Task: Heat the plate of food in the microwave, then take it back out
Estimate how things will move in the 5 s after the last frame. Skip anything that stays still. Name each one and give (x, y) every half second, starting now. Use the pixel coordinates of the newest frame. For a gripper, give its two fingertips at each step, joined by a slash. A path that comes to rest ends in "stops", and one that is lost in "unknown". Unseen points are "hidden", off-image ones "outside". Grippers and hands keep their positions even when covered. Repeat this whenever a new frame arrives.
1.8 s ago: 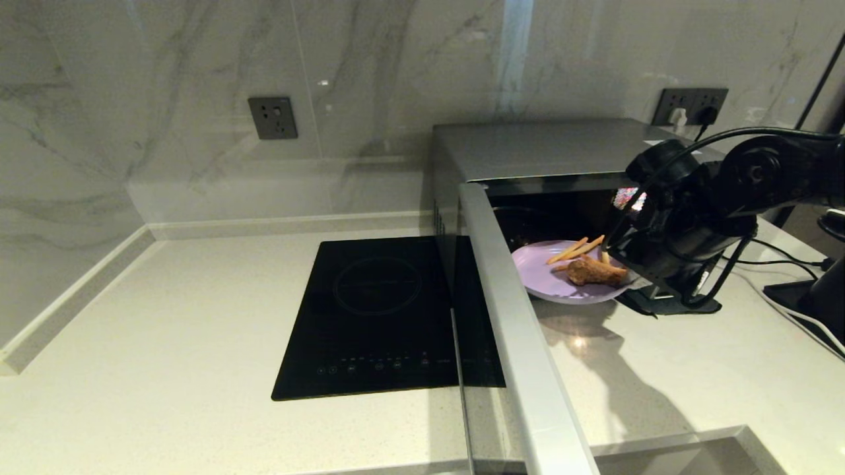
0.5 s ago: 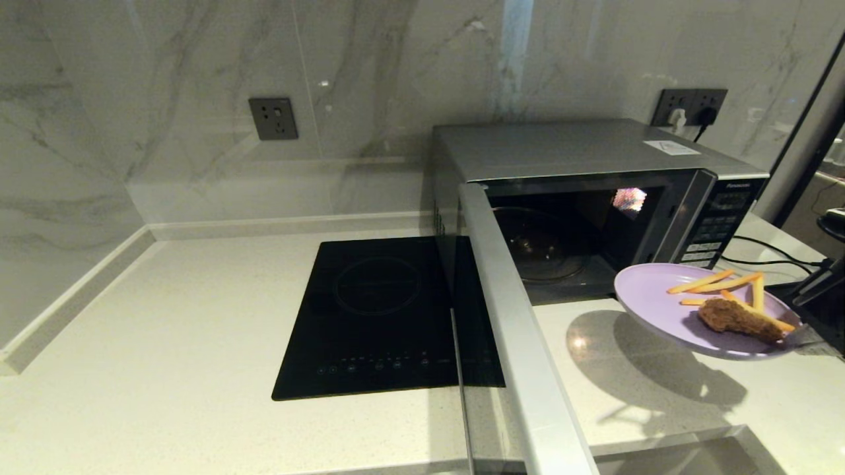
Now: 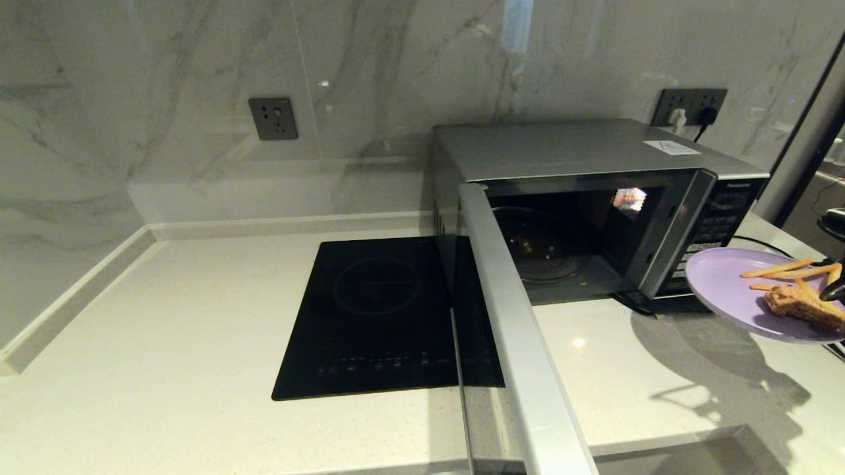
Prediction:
purple plate with fried chicken and fries: (778, 296) (820, 333) (820, 355) (822, 366) stops

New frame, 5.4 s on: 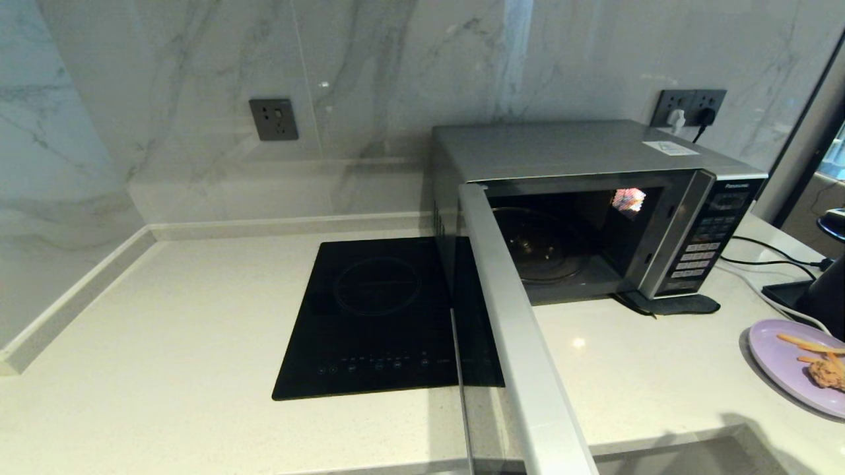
silver-framed black glass microwave door: (502, 350) (502, 350) (502, 350) (502, 350) (504, 350) (510, 350) (539, 339) (578, 322) (618, 305) (616, 286) (600, 266)
robot's right gripper: outside outside (725, 248)/(724, 250) (528, 266)/(530, 267) (503, 341)/(505, 340) (501, 361)/(503, 360) (557, 335)/(559, 335) (630, 285)/(633, 285) (693, 254)/(695, 255) (698, 226)/(700, 227) (695, 194)/(697, 195)

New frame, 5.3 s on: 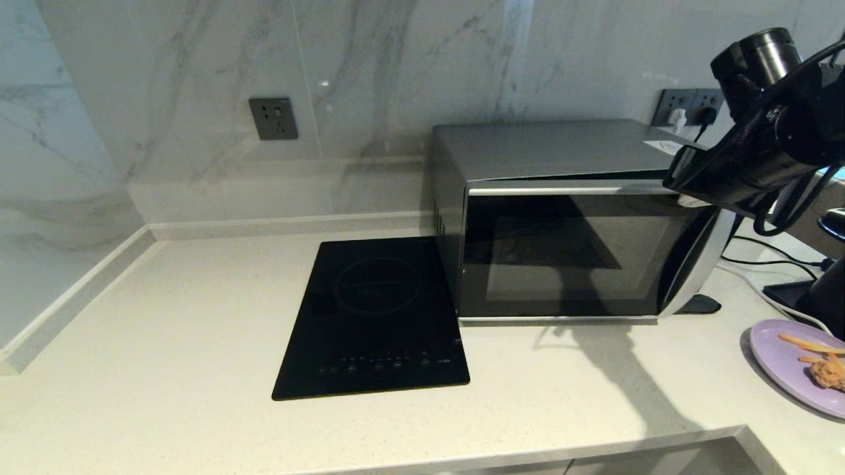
robot's right gripper: (692, 189)/(694, 190) (681, 170)/(682, 170) (681, 171)/(682, 172) (674, 176)/(676, 177) (614, 205)/(616, 205) (549, 209)/(551, 209) (522, 198)/(524, 198) (507, 199)/(509, 199) (503, 192)/(504, 193) (499, 181)/(500, 181) (505, 177)/(506, 177)

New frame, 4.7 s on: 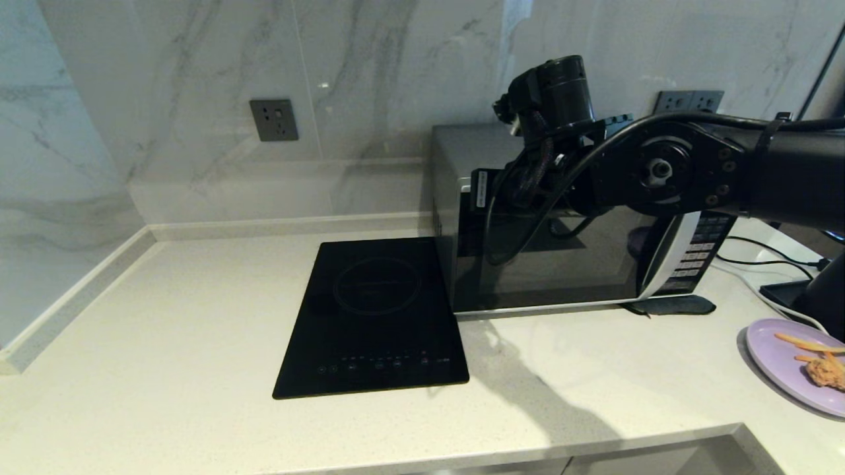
robot's right gripper: (499, 181)/(500, 181) (516, 172)/(517, 172) (657, 209)/(660, 209) outside outside outside outside outside outside stops

